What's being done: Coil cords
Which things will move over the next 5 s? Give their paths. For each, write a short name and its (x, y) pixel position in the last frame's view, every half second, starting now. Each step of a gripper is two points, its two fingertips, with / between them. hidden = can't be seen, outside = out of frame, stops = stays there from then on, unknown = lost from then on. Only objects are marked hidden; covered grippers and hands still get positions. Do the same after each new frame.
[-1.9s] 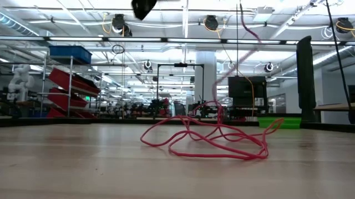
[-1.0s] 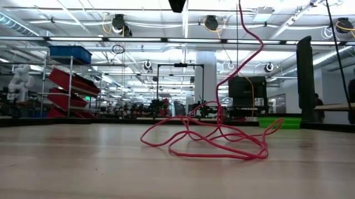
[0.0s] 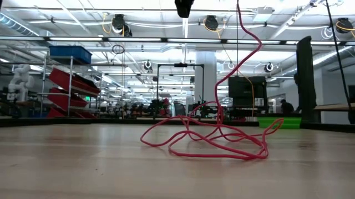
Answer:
red cord: (219, 123) (219, 123) (219, 123) (219, 123) (219, 123) (219, 123) (218, 123) (214, 123) (208, 122) (204, 122) (205, 122)

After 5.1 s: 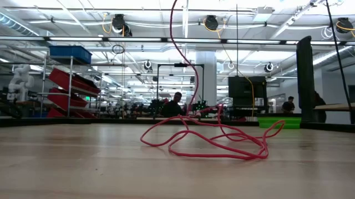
red cord: (205, 122) (211, 122) (217, 123) (225, 125) (218, 127) (200, 125) (218, 128) (227, 127) (230, 125) stops
robot's left gripper: outside outside outside (271, 1)/(271, 0) (236, 30)/(236, 30) (176, 2)/(175, 0) outside outside outside outside outside

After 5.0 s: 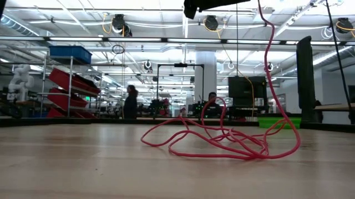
red cord: (230, 125) (230, 125) (230, 125) (230, 125) (228, 125) (224, 125) (210, 124) (213, 122) (220, 121) (226, 121) (229, 121)
robot's left gripper: outside outside (258, 5)/outside (260, 7)/outside (260, 3)/outside outside outside outside outside outside outside

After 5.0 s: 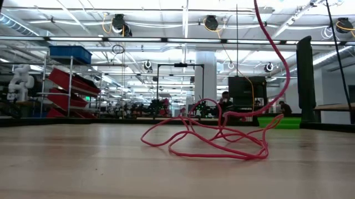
red cord: (229, 121) (224, 121) (222, 121) (225, 124) (226, 128) (229, 127) (232, 124) stops
robot's left gripper: outside outside outside outside outside (222, 11)/outside outside outside outside outside outside

